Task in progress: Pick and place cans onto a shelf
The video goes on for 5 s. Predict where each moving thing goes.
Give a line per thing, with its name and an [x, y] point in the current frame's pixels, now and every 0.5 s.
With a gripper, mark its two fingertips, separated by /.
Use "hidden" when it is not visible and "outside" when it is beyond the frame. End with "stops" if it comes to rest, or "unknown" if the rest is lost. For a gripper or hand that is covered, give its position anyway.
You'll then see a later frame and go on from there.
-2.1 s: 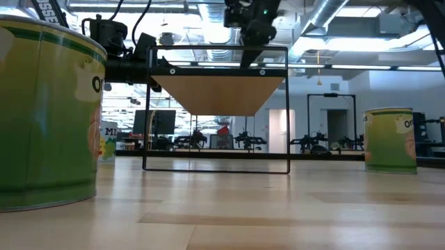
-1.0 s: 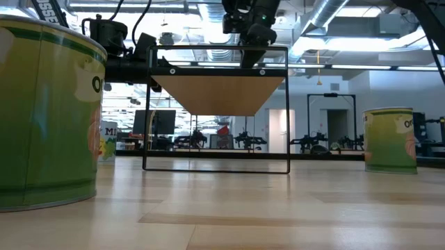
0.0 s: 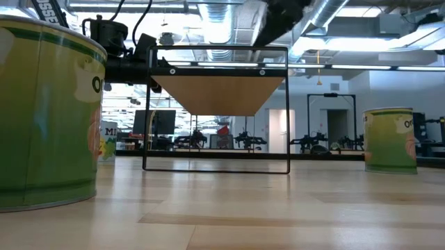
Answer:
robot's left gripper: [192, 75]/[192, 75] [193, 74]/[193, 74] [196, 76]/[196, 76] [172, 75]/[172, 75] [131, 83]/[131, 83] [78, 88]/[78, 88] [22, 92]/[9, 83] outside outside outside outside
robot's right gripper: [253, 51]/[253, 51] [278, 59]/[278, 60] [295, 72]/[295, 72] [303, 79]/[303, 79] [303, 84]/[303, 84] [303, 85]/[303, 85] [304, 89]/[304, 89] [304, 92]/[304, 92] stops

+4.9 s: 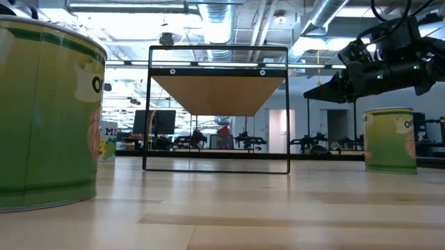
green and yellow oranges can: [46, 113] [46, 113] [46, 113] [46, 113] [40, 113] [16, 112] stops
small pink can: hidden hidden hidden hidden hidden hidden hidden hidden [95, 72] [161, 72] hidden
robot's left gripper: outside outside [2, 80]/[2, 80] outside outside outside outside outside [91, 56]/[91, 56] [160, 62]/[160, 62] [195, 77]/[195, 77]

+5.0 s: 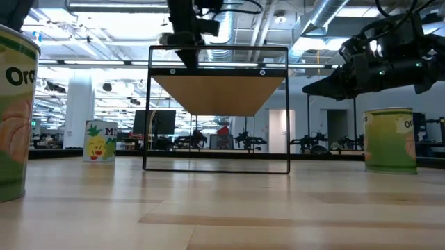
white can with pineapple picture: [100, 141] [100, 141] [100, 141] [100, 141] [100, 141] [100, 141] [100, 141] [100, 141] [102, 141] [108, 131] [127, 76]
robot's left gripper: [195, 77]/[195, 77] [199, 82]/[199, 82] [197, 82]/[196, 82] [196, 60]/[195, 59] [188, 56]/[188, 56] [157, 72]/[157, 72] [103, 93]/[103, 92] [102, 115]/[101, 116] [104, 126]/[103, 128] [108, 117]/[108, 117] [125, 64]/[125, 64]
robot's right gripper: [304, 88]/[304, 88] [304, 88]/[304, 88] [304, 88]/[304, 88] [304, 87]/[304, 87] [303, 84]/[303, 84] [298, 73]/[297, 74] [298, 79]/[298, 80] stops

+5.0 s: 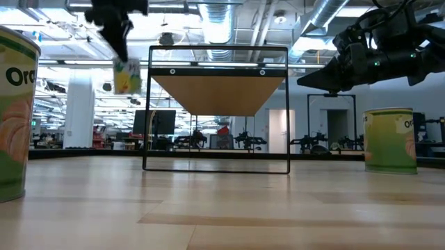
white can with pineapple picture: [127, 76] [163, 60] [188, 61] [193, 67] [194, 72] stops
robot's left gripper: [125, 64]/[125, 64] [154, 40]/[154, 40] [185, 49]/[185, 49] [190, 53]/[190, 53] [191, 59]/[191, 59] [193, 60]/[190, 59] [196, 43]/[193, 42] [180, 24]/[180, 24] [158, 25]/[158, 25] [160, 39]/[160, 39] [166, 48]/[166, 48]
robot's right gripper: [298, 80]/[298, 80] [298, 80]/[298, 80] [299, 83]/[299, 83] [299, 83]/[299, 83] [299, 83]/[299, 83] [299, 83]/[299, 83] [299, 82]/[299, 83] [298, 78]/[298, 79] [303, 76]/[303, 76] outside outside

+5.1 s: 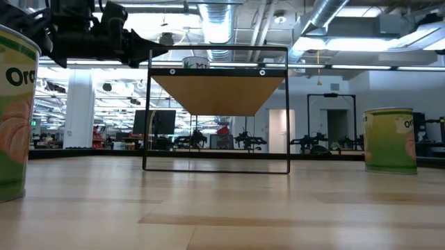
green can with red fruit picture: hidden hidden hidden hidden [386, 64] [283, 15] [250, 39] [248, 61] [246, 68] [245, 72] [245, 73]
robot's right gripper: outside outside outside outside [419, 23]/[419, 23] outside [261, 33]/[261, 34] [257, 52]/[258, 53] [255, 55]/[255, 56] [249, 53]/[253, 58] [275, 50]/[276, 51]

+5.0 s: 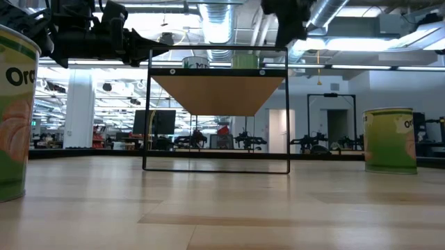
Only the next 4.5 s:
robot's right gripper: [275, 50]/[276, 51] [255, 71]/[255, 71] [248, 74]/[248, 75] [261, 82]/[261, 82] [247, 86]/[247, 86] [267, 67]/[267, 67] [254, 83]/[254, 83] [286, 66]/[286, 66] [382, 71]/[382, 74] [394, 113]/[393, 112]

